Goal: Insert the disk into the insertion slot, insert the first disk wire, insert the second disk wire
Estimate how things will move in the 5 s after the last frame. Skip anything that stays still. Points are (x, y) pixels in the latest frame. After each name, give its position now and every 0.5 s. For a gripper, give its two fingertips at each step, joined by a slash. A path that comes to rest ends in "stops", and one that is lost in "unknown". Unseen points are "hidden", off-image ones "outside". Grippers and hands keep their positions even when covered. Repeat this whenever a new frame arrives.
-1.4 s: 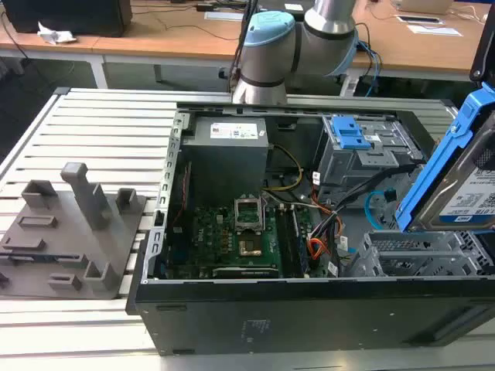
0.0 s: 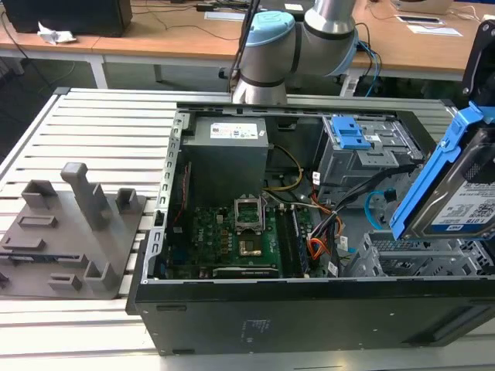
hard disk in blue caddy: (473, 177) (469, 179) (465, 181) (460, 180) (457, 178) (454, 185) (450, 193) (443, 202) (437, 210) (432, 217) (426, 224)
gripper: (457, 155)/(473, 176) (453, 161)/(468, 182) (449, 166)/(464, 187) (442, 158)/(456, 177) (439, 156)/(452, 175) (434, 164)/(447, 183) (430, 172)/(442, 191) (427, 177)/(439, 196) (420, 187)/(431, 206) (413, 197)/(423, 216) (410, 202)/(419, 221)

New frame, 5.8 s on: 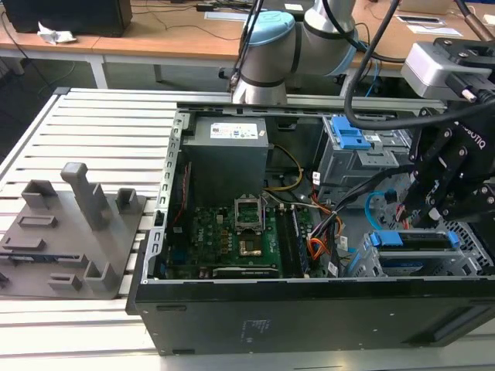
gripper: (409, 200)/(421, 223) (413, 210)/(415, 213) (414, 212)/(414, 212) (421, 211)/(421, 212) (416, 219)/(416, 220) (412, 225)/(413, 225) (411, 229)/(411, 229) (415, 229)/(416, 229) (416, 229)/(416, 229) (416, 229)/(416, 229) (413, 224)/(419, 235)

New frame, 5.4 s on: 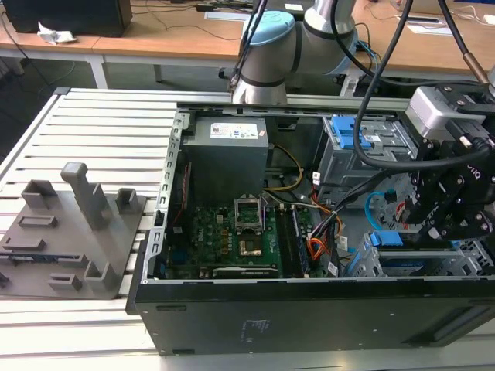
red and orange power cable: (403, 214) (403, 214) (403, 214) (403, 214) (403, 214) (402, 214) (402, 214) (402, 214) (403, 215) (407, 219) (414, 223)
gripper: (411, 220)/(421, 239) (410, 212)/(419, 229) (399, 190)/(407, 205) (403, 189)/(411, 204) (409, 191)/(417, 206) (409, 194)/(417, 209) (412, 199)/(414, 204) (412, 200)/(414, 204) (414, 202)/(416, 206) (420, 213)/(422, 218) (429, 221)/(432, 226)

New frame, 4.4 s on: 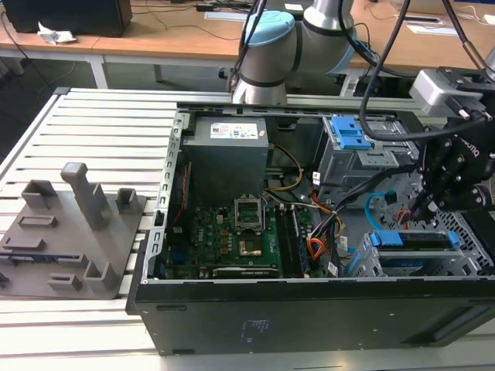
red and orange power cable: (406, 218) (413, 222) stops
gripper: (418, 210)/(421, 215) (426, 221)/(428, 226) (432, 221)/(435, 226) (432, 222)/(435, 227) (430, 224)/(433, 229) (428, 223)/(431, 228) (428, 225)/(431, 230) (429, 227)/(431, 232) (427, 231)/(430, 236) (426, 230)/(430, 237) (432, 221)/(437, 231)

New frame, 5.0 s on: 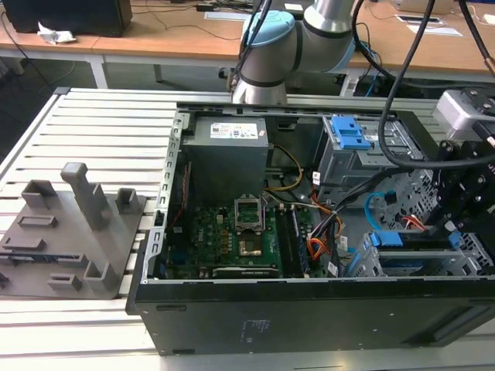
gripper: (432, 221)/(437, 231) (442, 209)/(446, 215) (444, 210)/(444, 211) (429, 211)/(429, 211) (413, 211)/(413, 211) (402, 211)/(403, 211) (402, 211)/(402, 211) (401, 211)/(402, 211) (398, 205)/(404, 217) (402, 199)/(408, 212) (401, 195)/(408, 208)

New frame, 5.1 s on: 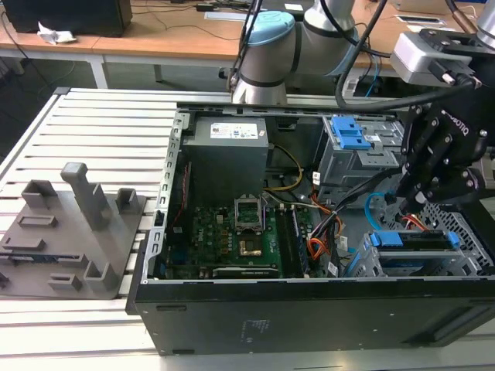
blue SATA data cable: (377, 206) (377, 206) (377, 206) (377, 206) (377, 206) (377, 206) (377, 206) (378, 206) (385, 211) (389, 215) (390, 216)
gripper: (400, 193)/(407, 206) (395, 183)/(401, 196) (394, 182)/(400, 194) (388, 184)/(395, 196) (383, 187)/(390, 199) (382, 191)/(389, 203) (384, 195)/(387, 200) (385, 196)/(387, 200) (397, 215)/(400, 219) (406, 221)/(409, 225) (407, 222)/(410, 227)

